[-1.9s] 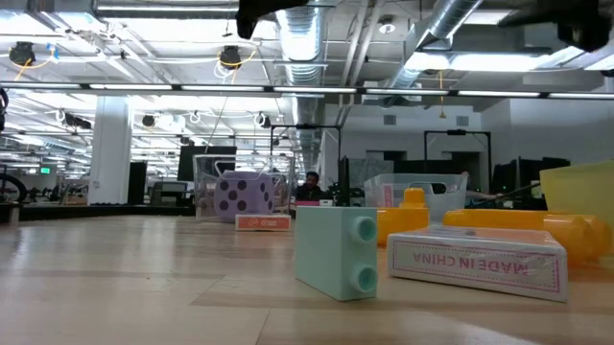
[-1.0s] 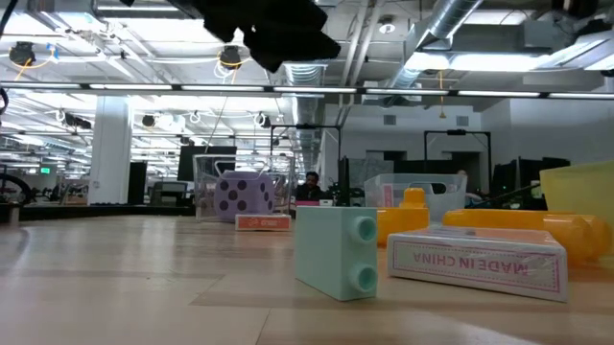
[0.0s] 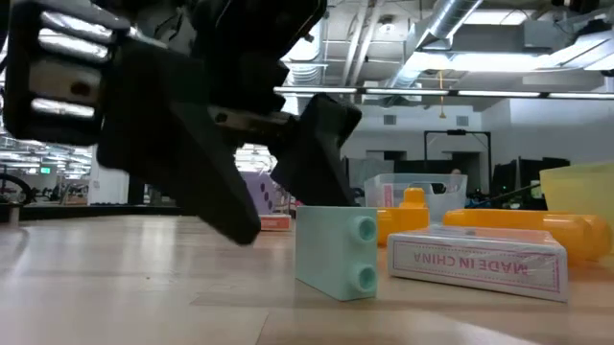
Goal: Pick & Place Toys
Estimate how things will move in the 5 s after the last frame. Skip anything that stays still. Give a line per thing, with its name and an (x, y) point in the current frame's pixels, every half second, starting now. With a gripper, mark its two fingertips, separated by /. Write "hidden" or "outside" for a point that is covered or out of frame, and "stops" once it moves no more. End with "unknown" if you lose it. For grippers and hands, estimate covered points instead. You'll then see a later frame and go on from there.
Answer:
mint green toy block: (336, 252) (331, 252) (329, 250) (354, 118) (374, 11) hidden hidden hidden hidden hidden hidden
robot's left gripper: (348, 218)/(256, 220) (337, 223)/(291, 228) (314, 229)/(297, 230) (340, 110)/(332, 106) (369, 11)/(371, 6) outside outside outside outside stops

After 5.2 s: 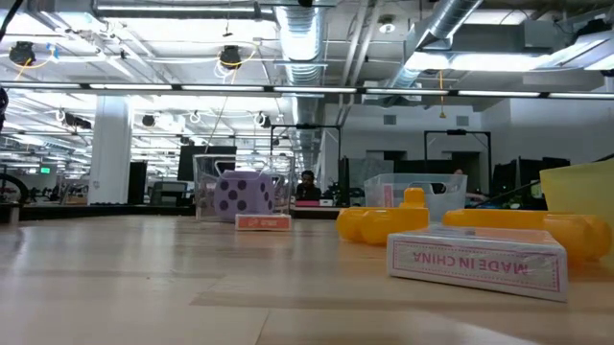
robot's left gripper: outside outside (351, 5)/outside (334, 15)/outside (334, 15)/outside (333, 16)/outside (332, 20)/(340, 1) stops
robot's right gripper: outside outside outside (503, 43)/(500, 52) outside outside outside outside outside outside (581, 26)/(578, 53)

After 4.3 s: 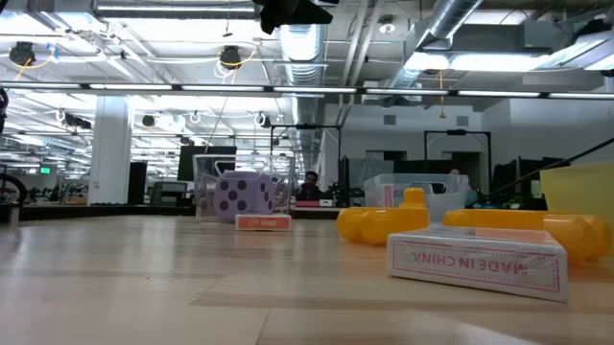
red and white playing card box: (263, 222) (263, 222) (263, 222) (263, 222) (263, 222) (263, 222) (263, 222) (261, 222) (253, 222) (231, 220) (228, 221)
robot's left gripper: (332, 21)/(340, 2) (332, 21)/(340, 2) (332, 21)/(340, 2) (321, 39)/(335, 10) (260, 101)/(305, 62) (247, 171)/(307, 146) (232, 211)/(292, 198) (229, 219)/(290, 208) (214, 235)/(276, 230) (195, 222)/(244, 226) (200, 220)/(241, 225)
robot's right gripper: outside outside (559, 18)/(559, 45) outside/(532, 14) outside/(525, 0) outside outside/(525, 0) outside/(526, 6) stops

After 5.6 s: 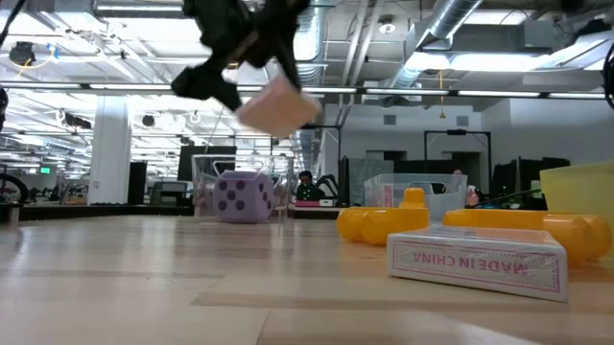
red and white playing card box: (278, 107) (296, 67) (314, 27) (346, 4) hidden hidden hidden hidden hidden hidden (477, 38)
robot's left gripper: (251, 132)/(294, 102) (283, 71)/(319, 17) (299, 44)/outside outside outside outside outside outside outside outside outside
robot's right gripper: outside outside outside outside outside outside outside outside outside outside (474, 0)/(479, 5)

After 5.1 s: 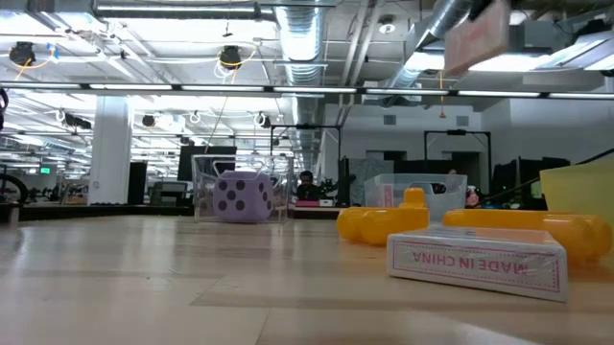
red and white playing card box: (477, 38) (451, 81) (426, 123) (406, 160) (404, 176) (404, 185) (403, 191) (402, 196) (401, 199) stops
robot's right gripper: (471, 17)/(477, 21) (427, 68)/(432, 71) (414, 122)/(419, 124) (402, 147)/(408, 148) (399, 159)/(404, 159) (402, 161)/(408, 162) (396, 176)/(401, 177) (396, 182)/(402, 183) (393, 187)/(399, 188) (389, 187)/(395, 188) (384, 186)/(400, 189)

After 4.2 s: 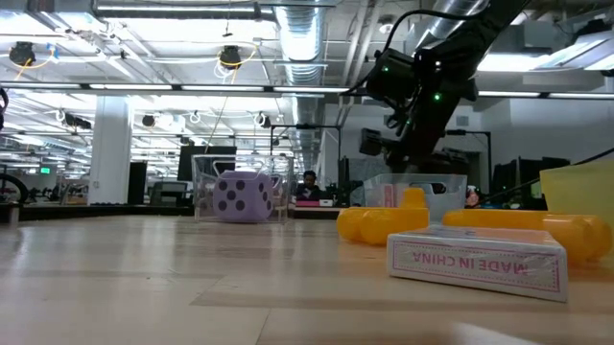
robot's right gripper: (391, 186)/(396, 188) (387, 187)/(396, 189) (383, 177)/(400, 181) (386, 126)/(397, 131) outside/(417, 12) outside outside outside outside outside outside

